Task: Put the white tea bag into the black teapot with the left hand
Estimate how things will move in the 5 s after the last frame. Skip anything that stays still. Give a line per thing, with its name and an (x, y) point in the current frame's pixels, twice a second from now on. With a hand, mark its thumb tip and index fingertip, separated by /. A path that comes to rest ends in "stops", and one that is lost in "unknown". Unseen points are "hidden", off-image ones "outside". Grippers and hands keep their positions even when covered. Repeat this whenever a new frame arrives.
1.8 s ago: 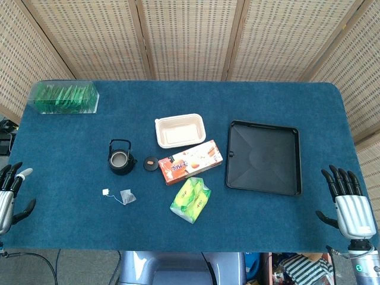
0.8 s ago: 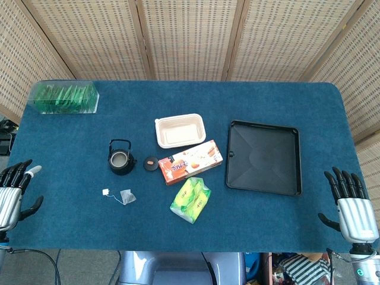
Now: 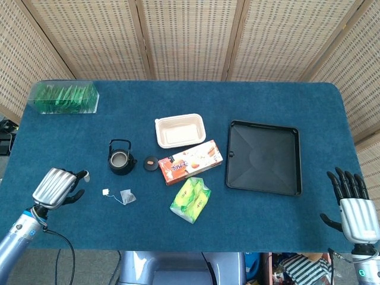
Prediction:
left robot hand: (84, 191)/(87, 180) (102, 191)/(106, 181) (102, 194)/(106, 184) (102, 197)/(106, 187) (102, 196)/(106, 187) (104, 195)/(107, 188) (105, 196)/(107, 189) (106, 197)/(107, 191) stops
right robot hand: (321, 215)/(328, 172) (322, 216)/(329, 173) (322, 217)/(330, 174) (323, 217)/(332, 175) (325, 218)/(334, 176) (327, 219)/(337, 177) (328, 221)/(338, 178) stops

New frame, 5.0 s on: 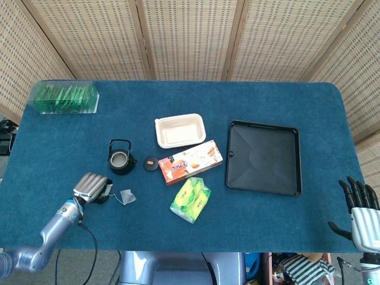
white tea bag with string and tag: (126, 197) (127, 192) (120, 186) (118, 182) (109, 159) (118, 160) stops
left robot hand: (108, 197)/(107, 194) (105, 183)/(102, 180) (104, 171)/(99, 170) (103, 159)/(97, 159) (103, 147)/(99, 147) (106, 144)/(101, 144) (106, 150)/(101, 149) (107, 158)/(102, 158) (108, 172)/(104, 172) (106, 182)/(102, 181) (104, 191)/(106, 176)

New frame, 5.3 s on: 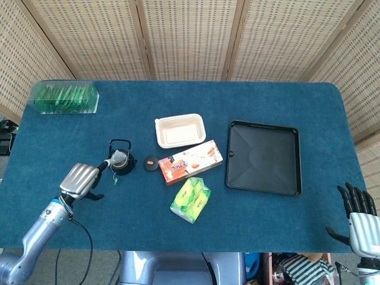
left robot hand: (104, 196)/(115, 160) (97, 172)/(111, 156) (97, 166)/(111, 152) (103, 166)/(114, 154) (107, 169)/(117, 158) (109, 170)/(118, 158) (109, 171)/(118, 159) (109, 170)/(118, 159) (111, 169)/(119, 158) (102, 167)/(112, 153) (88, 162)/(101, 147)

